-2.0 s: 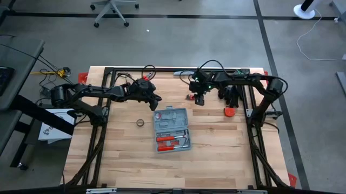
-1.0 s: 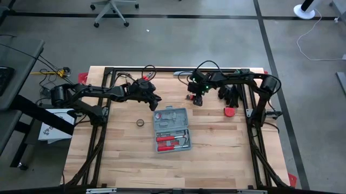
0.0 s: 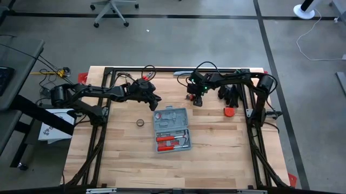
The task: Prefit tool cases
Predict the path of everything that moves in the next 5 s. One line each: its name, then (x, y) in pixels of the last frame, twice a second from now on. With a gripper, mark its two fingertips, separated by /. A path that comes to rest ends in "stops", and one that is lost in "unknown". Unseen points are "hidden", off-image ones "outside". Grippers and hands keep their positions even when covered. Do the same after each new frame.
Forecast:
hex key set in red holder: (190, 97) (184, 90) (183, 88) stops
robot's left gripper: (161, 98)/(162, 99) (161, 98)/(162, 99) (165, 97)/(165, 98) (183, 84)/(183, 85) (183, 78)/(183, 79) (181, 84)/(181, 84) (182, 84)/(182, 84) (189, 79)/(189, 79) (180, 81)/(180, 81) (186, 85)/(186, 85) (175, 86)/(175, 86)
robot's right gripper: (192, 101)/(192, 96) (193, 101)/(193, 100) (189, 94)/(189, 94) (188, 91)/(188, 91) (189, 101)/(189, 101) (198, 97)/(198, 97) (206, 94)/(206, 94) (205, 94)/(205, 94) (206, 87)/(206, 87) (204, 91)/(204, 91) (196, 93)/(196, 93)

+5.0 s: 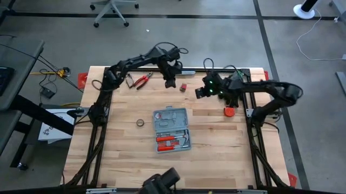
hex key set in red holder: (183, 87) (183, 87) (183, 87) (185, 91) (187, 97) hidden (207, 113) stops
orange tape measure: (229, 112) (229, 112) (229, 112) (229, 112) (229, 112) (229, 112) (229, 112) (229, 112) (227, 111) (223, 110) (222, 109)
robot's left gripper: (175, 86)/(175, 86) (168, 94)/(168, 94) (167, 102)/(167, 102) (167, 103)/(167, 103) (167, 105)/(167, 105) (168, 104)/(168, 104) (183, 100)/(183, 100) (189, 107)/(189, 107) (188, 97)/(188, 97) (186, 101)/(186, 101) (185, 101)/(185, 101)
robot's right gripper: (196, 93)/(196, 93) (183, 86)/(183, 86) (187, 89)/(187, 89) (182, 87)/(182, 87) (185, 94)/(185, 94) (198, 111)/(198, 111) (205, 111)/(205, 111) (213, 116)/(213, 116) (210, 107)/(210, 107) (201, 105)/(201, 105) (207, 104)/(207, 104)

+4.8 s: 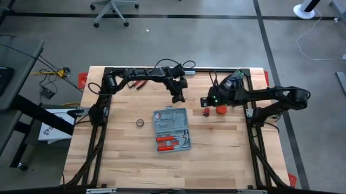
orange tape measure: (222, 109) (225, 110) (231, 112) (231, 112) (231, 112) hidden hidden hidden hidden (231, 112) (231, 112)
robot's left gripper: (185, 101)/(185, 101) (184, 101)/(184, 101) (184, 101)/(184, 101) (183, 102)/(183, 102) (183, 102)/(183, 102) (183, 102)/(183, 102) (183, 102)/(183, 102) (186, 103)/(186, 103) (188, 106)/(188, 106) (193, 107)/(193, 107) (199, 109)/(199, 109)
robot's right gripper: (205, 102)/(205, 102) (221, 108)/(221, 108) (209, 106)/(209, 106) (201, 109)/(201, 109) (202, 111)/(202, 111) (206, 122)/(206, 122) (209, 123)/(209, 123) (208, 116)/(208, 116) (206, 109)/(206, 109) (205, 114)/(205, 114) (205, 113)/(205, 113)

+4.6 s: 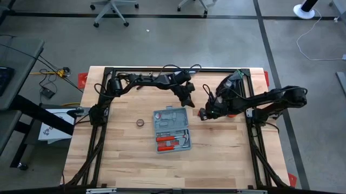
robot's left gripper: (194, 106)/(194, 106) (198, 109)/(198, 109) (197, 111)/(199, 113) (194, 107)/(197, 108) (194, 109)/(196, 111) (195, 108)/(197, 109) (195, 108)/(197, 109) (195, 110)/(197, 111) (192, 109)/(194, 110) stops
robot's right gripper: (205, 115)/(205, 115) (205, 113)/(205, 113) (202, 115)/(202, 115) (201, 115)/(201, 115) (200, 112)/(200, 112) (200, 110)/(200, 110) (199, 109)/(199, 109) (208, 113)/(208, 113) (199, 114)/(199, 114) stops

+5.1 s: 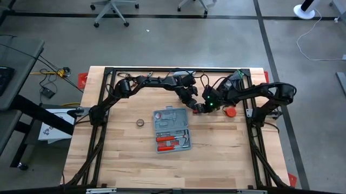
hex key set in red holder: (196, 111) (195, 110) (192, 109) (179, 107) (168, 115) (162, 126) (158, 124) (157, 123) (160, 122) (159, 125) (159, 125)
open grey tool case: (172, 130) (172, 130) (171, 131) (169, 136) (168, 140) stops
robot's left gripper: (192, 110)/(194, 111) (195, 111)/(196, 112) (193, 108)/(193, 108) (177, 106)/(177, 107) (167, 115)/(167, 115) (163, 126)/(162, 126) (158, 125)/(158, 125) (160, 123)/(160, 123) (161, 123)/(161, 123) (160, 125)/(160, 125) (162, 122)/(162, 123)
robot's right gripper: (199, 112)/(199, 112) (198, 111)/(198, 111) (198, 108)/(198, 108) (205, 103)/(205, 103) (203, 112)/(203, 112) (203, 124)/(203, 124) (203, 125)/(203, 124) (203, 124)/(203, 124) (200, 127)/(200, 127) stops

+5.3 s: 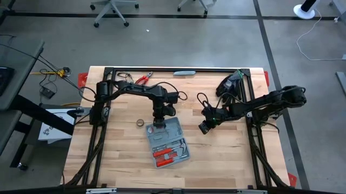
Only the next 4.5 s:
open grey tool case: (168, 142) (168, 143) (167, 142) (167, 140) (166, 138) (166, 136) stops
robot's left gripper: (160, 125)/(160, 126) (158, 125)/(158, 127) (159, 124)/(159, 127) (158, 123)/(159, 127) (161, 119)/(161, 123) (159, 117)/(160, 121) (159, 117)/(160, 121) (158, 114)/(159, 118) (158, 113)/(159, 117) (158, 107)/(159, 111)

